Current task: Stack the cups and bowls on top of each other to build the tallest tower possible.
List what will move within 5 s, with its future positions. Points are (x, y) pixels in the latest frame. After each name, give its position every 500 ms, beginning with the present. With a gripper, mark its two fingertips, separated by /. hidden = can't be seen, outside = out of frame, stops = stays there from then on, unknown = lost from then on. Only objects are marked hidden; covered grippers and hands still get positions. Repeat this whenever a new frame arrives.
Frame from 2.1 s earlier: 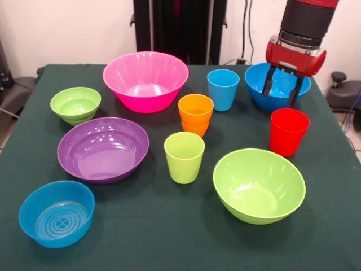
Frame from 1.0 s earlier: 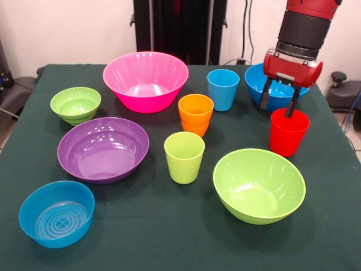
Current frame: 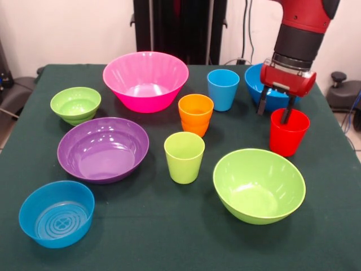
red cup: (288, 132) (285, 124) (282, 122) (280, 126) (280, 126) (280, 126) (280, 126) (280, 126) (280, 126) (280, 127) (276, 134)
gripper: (280, 123)/(262, 116) (280, 123)/(263, 116) (279, 123)/(263, 116) (280, 122)/(264, 115) (281, 116)/(272, 112) (276, 112)/(276, 112) (274, 110)/(272, 109) (280, 112)/(264, 106) (274, 112)/(258, 106) (272, 125)/(255, 119) (269, 127)/(252, 120)

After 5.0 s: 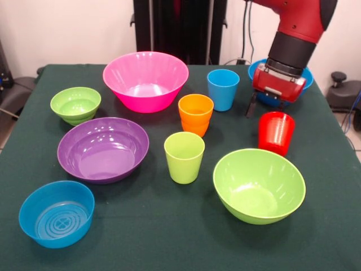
red cup: (276, 134) (277, 135) (281, 137) (283, 138) (282, 138) (282, 138) (281, 139) (281, 142) (283, 146) (283, 148) (281, 149)
large green bowl: (259, 186) (259, 186) (259, 186) (259, 186) (259, 186) (259, 186) (259, 186) (259, 186) (258, 187) (254, 191) (252, 192)
gripper: (269, 127)/(252, 120) (274, 123)/(256, 114) (281, 126)/(263, 118) (284, 125)/(265, 117) (284, 125)/(264, 117) (282, 124)/(263, 116) (281, 124)/(262, 117) (281, 134)/(261, 126) (279, 147)/(265, 141) (263, 147)/(263, 147) (263, 147)/(263, 147)

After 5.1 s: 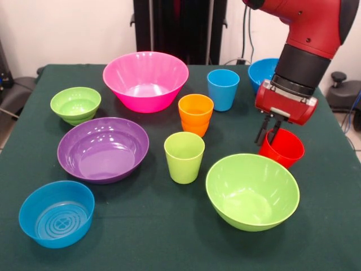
red cup: (281, 150) (274, 129) (283, 113) (291, 110) (290, 113) (287, 110) (285, 64) (276, 14) (260, 0) (247, 1) (241, 1)
gripper: (263, 147)/(263, 147) (257, 125)/(257, 125) (264, 109)/(264, 109) (273, 106)/(273, 106) (273, 108)/(273, 108) (267, 111)/(267, 111) (261, 67)/(261, 67) outside outside outside outside

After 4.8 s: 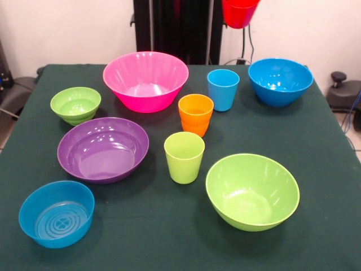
red cup: (240, 2) (244, 0) (234, 0) (216, 8) (206, 20) (201, 25) (190, 27) (179, 32) (181, 38) (174, 42) (162, 48)
gripper: outside outside outside (201, 5)/(201, 5) (191, 18)/(191, 18) (188, 27)/(188, 27) (172, 29)/(172, 29) (165, 34)/(165, 34) (168, 41)/(168, 41) (163, 45)/(163, 45) (151, 51)/(151, 51)

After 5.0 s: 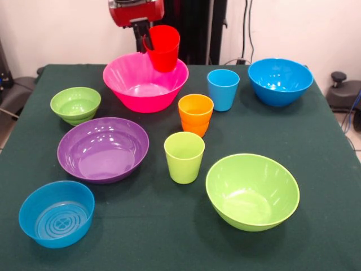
red cup: (162, 48) (161, 54) (159, 56) (153, 57) (143, 59) (140, 59) (151, 55) (159, 47) (162, 43) stops
gripper: (150, 52)/(150, 52) (148, 58)/(148, 58) (148, 60)/(148, 60) (140, 61)/(140, 61) (131, 62)/(131, 62) (127, 62)/(127, 62) (142, 57)/(142, 57) (151, 49)/(151, 49) (152, 47)/(152, 47) stops

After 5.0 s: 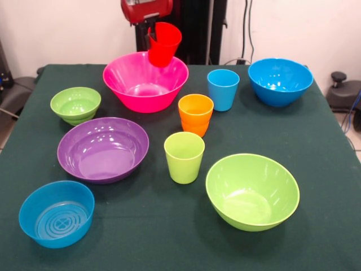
red cup: (164, 44) (173, 58) (182, 67) (180, 67) (177, 67) (171, 63) (173, 55) (177, 63) (181, 72) (183, 72) (185, 69)
large pink bowl: (146, 81) (151, 78) (173, 67) (171, 68) (169, 69) (167, 77) (168, 78) (168, 78) (169, 80) (170, 84) (170, 85)
gripper: (154, 48)/(154, 48) (165, 62)/(165, 62) (176, 74)/(176, 74) (172, 76)/(172, 76) (168, 75)/(168, 75) (161, 67)/(161, 67) (162, 63)/(162, 63) (165, 69)/(165, 69) (169, 80)/(169, 80) (170, 78)/(170, 78) (172, 72)/(172, 72)

